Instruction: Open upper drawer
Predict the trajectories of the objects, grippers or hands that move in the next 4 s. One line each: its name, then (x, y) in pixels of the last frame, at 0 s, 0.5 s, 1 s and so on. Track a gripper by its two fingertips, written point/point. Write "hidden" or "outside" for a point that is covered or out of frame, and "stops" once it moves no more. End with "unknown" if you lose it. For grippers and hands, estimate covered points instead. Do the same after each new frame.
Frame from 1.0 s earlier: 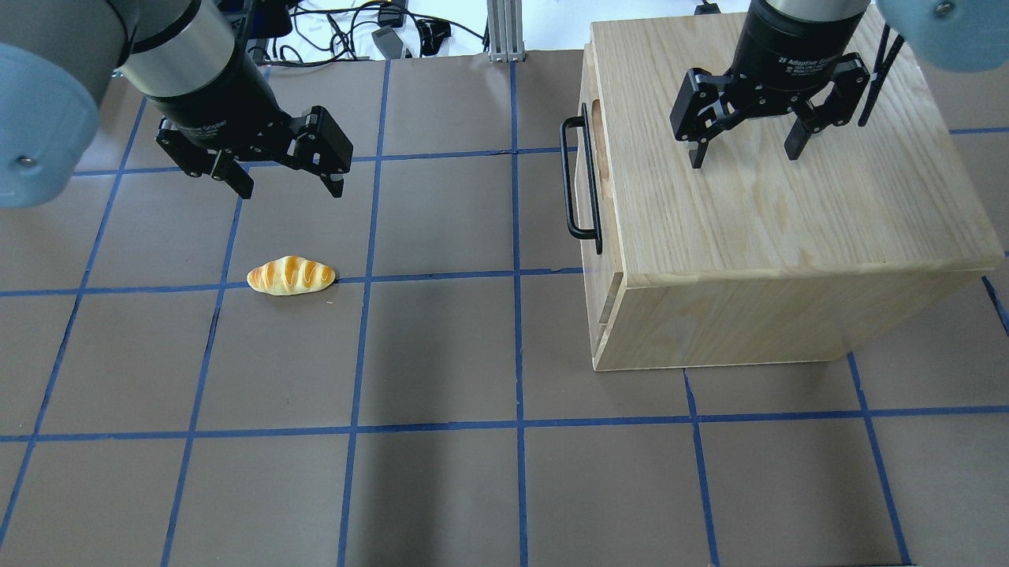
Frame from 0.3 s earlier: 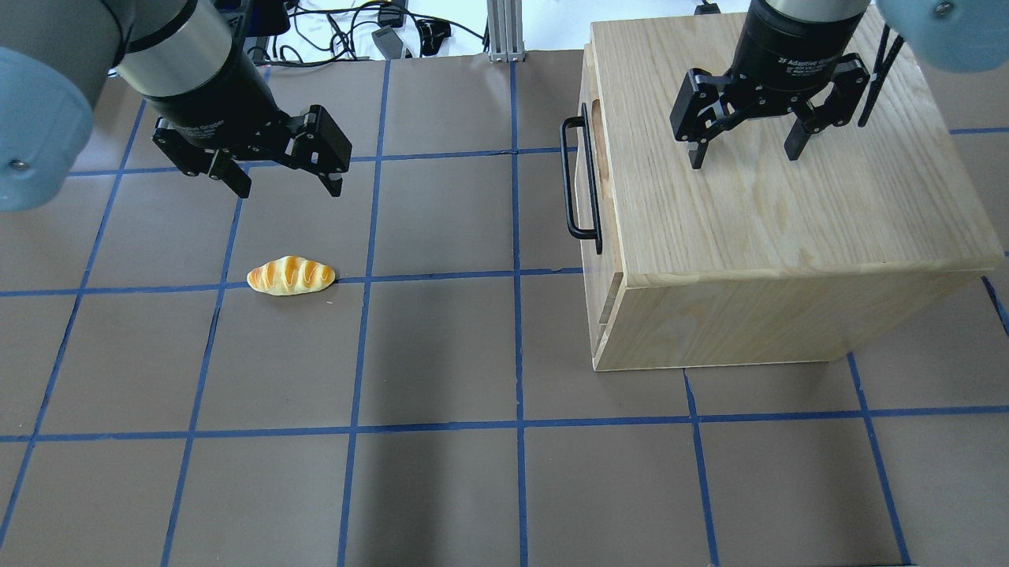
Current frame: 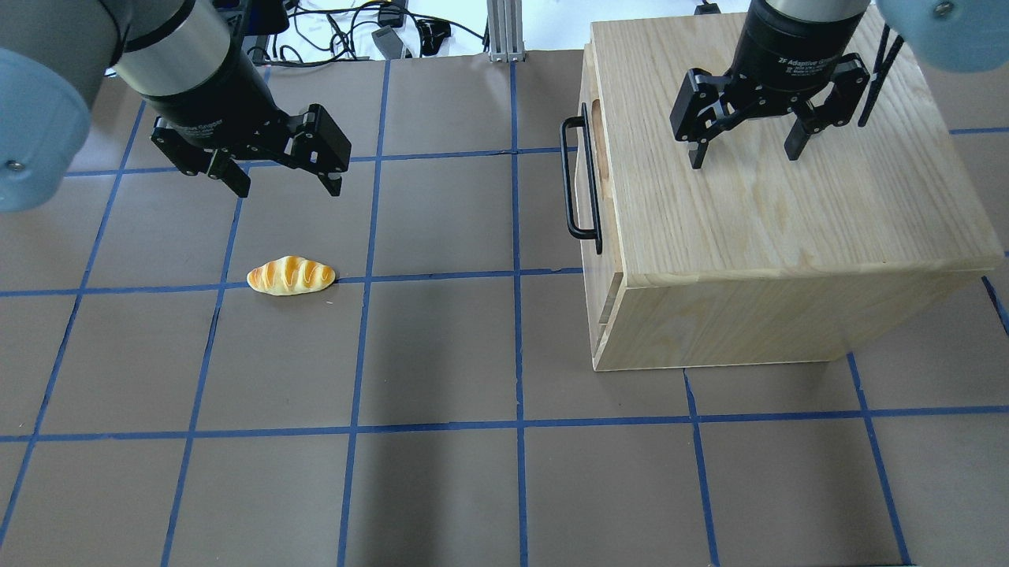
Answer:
wooden drawer with black handle: (687, 183) (687, 183) (687, 183) (687, 183) (687, 183) (680, 183) (620, 185) (542, 189) (515, 190)
robot's left gripper: (251, 190)/(335, 188) (285, 191)/(366, 187) (405, 173)/(477, 163) (490, 187)/(560, 175) (507, 196)/(575, 188) (497, 190)/(564, 184) (428, 185)/(491, 176) (364, 186)/(427, 178) (309, 178)/(372, 168)

